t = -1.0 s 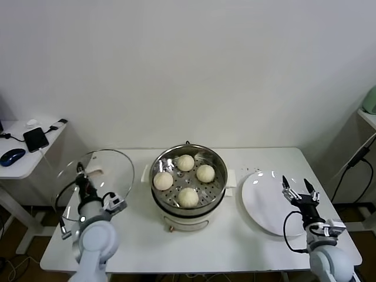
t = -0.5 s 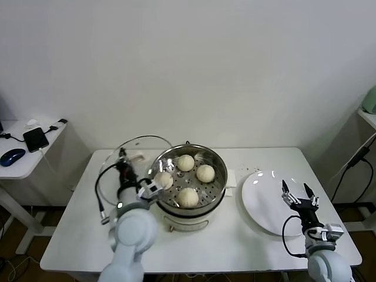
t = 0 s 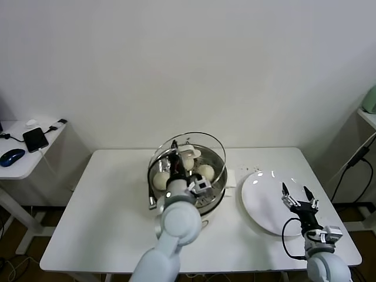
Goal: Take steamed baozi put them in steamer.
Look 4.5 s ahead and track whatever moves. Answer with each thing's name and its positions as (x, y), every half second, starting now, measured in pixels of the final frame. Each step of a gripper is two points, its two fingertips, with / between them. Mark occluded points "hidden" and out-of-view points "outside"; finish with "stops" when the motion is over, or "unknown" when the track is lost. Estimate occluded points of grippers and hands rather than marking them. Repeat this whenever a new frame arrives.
glass lid with cream handle: (187, 166) (189, 171) (191, 174) (189, 176) stops
robot's left gripper: (174, 140)/(175, 142) (184, 146)/(185, 148) (184, 150)/(184, 152) (183, 152)/(183, 153) (183, 152)/(183, 154) (184, 151)/(184, 157) (186, 151)/(189, 167) (173, 150)/(181, 169) (139, 157)/(157, 172) (106, 182)/(133, 188)
robot's right gripper: (304, 189)/(282, 185) (304, 189)/(282, 185) (303, 189)/(282, 185) (303, 190)/(282, 186) (303, 190)/(281, 187) (303, 190)/(281, 187) (302, 191)/(281, 187) (299, 190)/(278, 187) (286, 194)/(265, 194) (277, 202)/(256, 204)

